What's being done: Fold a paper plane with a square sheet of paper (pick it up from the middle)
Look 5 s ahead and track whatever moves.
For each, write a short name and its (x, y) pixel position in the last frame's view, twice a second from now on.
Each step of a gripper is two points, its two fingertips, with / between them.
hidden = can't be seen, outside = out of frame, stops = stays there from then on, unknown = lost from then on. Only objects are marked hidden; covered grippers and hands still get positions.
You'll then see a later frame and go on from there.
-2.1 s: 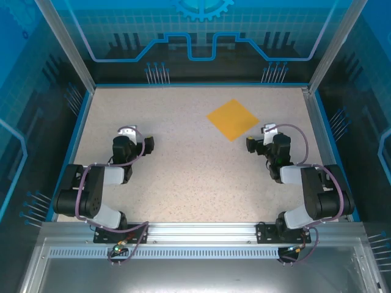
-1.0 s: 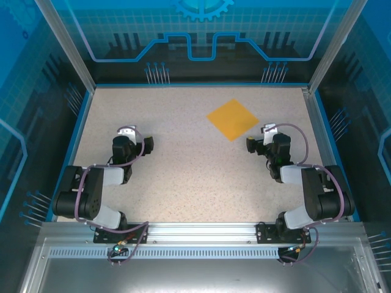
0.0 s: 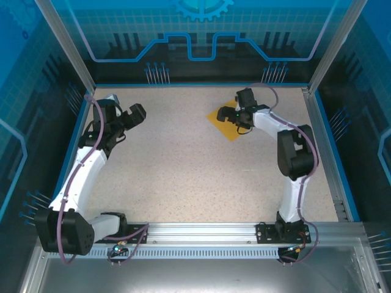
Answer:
orange square sheet of paper: (233, 120) (233, 121) (241, 156) (243, 173) (243, 173) (241, 171) (238, 169) (238, 169) (238, 169) (235, 168) (231, 167)
robot's left gripper: (121, 121)/(140, 110) (124, 127)/(143, 117) (127, 128)/(146, 118) (129, 128)/(147, 118) (131, 130)/(149, 120) (131, 131)/(149, 120) (132, 131)/(149, 120) (133, 134)/(151, 123) stops
robot's right gripper: (221, 117)/(238, 122) (218, 121)/(235, 127) (223, 165)/(242, 173) (235, 160)/(256, 164) (224, 183)/(245, 183) (214, 187)/(235, 188) (201, 165)/(222, 168) (222, 164)/(243, 163) (224, 169)/(244, 168) stops

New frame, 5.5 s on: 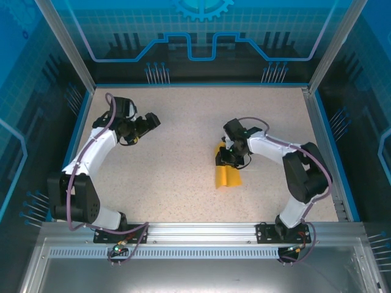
robot's left gripper: (140, 136)/(157, 124) (165, 143)/(178, 133) (178, 148)/(191, 139) (182, 151)/(194, 143) (187, 154)/(196, 147) (200, 164)/(203, 162) (209, 177)/(210, 176) (213, 176)/(214, 176) stops
robot's right gripper: (218, 165)/(224, 166) (211, 160)/(216, 162) (218, 165)/(229, 168) (222, 163)/(235, 167) (218, 164)/(233, 167) (218, 164)/(234, 167) (219, 165)/(233, 168) (219, 164)/(233, 168) (219, 164)/(233, 167) (217, 162)/(230, 166) (221, 162)/(231, 166)

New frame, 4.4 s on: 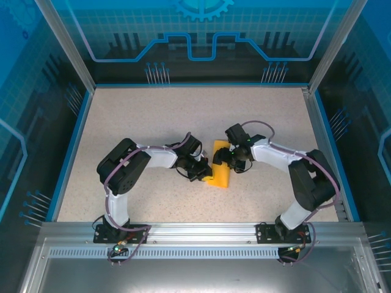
robot's left gripper: (212, 179)/(212, 179) (212, 179)/(212, 179) (212, 179)/(213, 178) (206, 166)/(211, 164) (202, 169)/(206, 166) (201, 170)/(204, 168) (203, 169)/(205, 167) (204, 172)/(207, 170) stops

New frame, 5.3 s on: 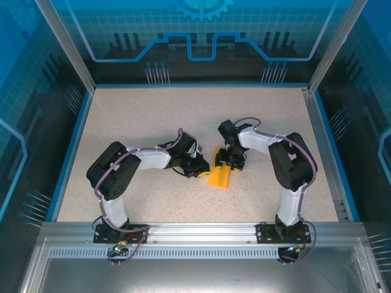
robot's right gripper: (220, 170)/(233, 172) (220, 170)/(233, 172) (220, 170)/(233, 172) (220, 170)/(233, 172) (220, 170)/(233, 172) (219, 165)/(232, 169) (217, 160)/(223, 162) (218, 169)/(221, 170) (221, 169)/(223, 170) (222, 167)/(225, 168) (223, 163)/(225, 164)

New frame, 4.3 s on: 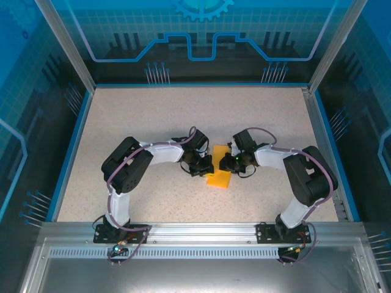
robot's left gripper: (211, 176)/(212, 176) (211, 176)/(212, 176) (211, 176)/(212, 176) (211, 176)/(212, 176) (212, 176)/(212, 176) (212, 176)/(212, 176) (212, 176)/(212, 175) (212, 176)/(212, 176) (212, 175)/(212, 175) (211, 174)/(212, 174) (206, 160)/(209, 159)
robot's right gripper: (220, 169)/(223, 169) (223, 167)/(225, 167) (225, 160)/(227, 161) (224, 153)/(225, 154) (228, 143)/(229, 144) (223, 158)/(225, 159) (222, 177)/(224, 178) (224, 181)/(226, 182) (226, 187)/(228, 188) (226, 182)/(228, 182) (221, 183)/(223, 183)

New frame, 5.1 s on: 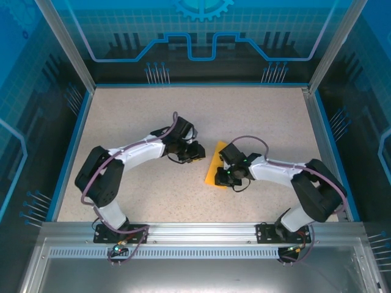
robot's left gripper: (201, 159)/(204, 157) (186, 164)/(190, 162) (197, 167)/(200, 166) (211, 171)/(213, 170) (216, 179)/(217, 179) stops
robot's right gripper: (217, 183)/(220, 183) (199, 173)/(201, 173) (216, 160)/(218, 161) (228, 167)/(230, 168) (220, 171)/(221, 171) (220, 171)/(221, 172) (222, 175)/(222, 175) (222, 176)/(222, 176) (223, 174)/(224, 174) (228, 168)/(228, 168) (233, 160)/(234, 160)

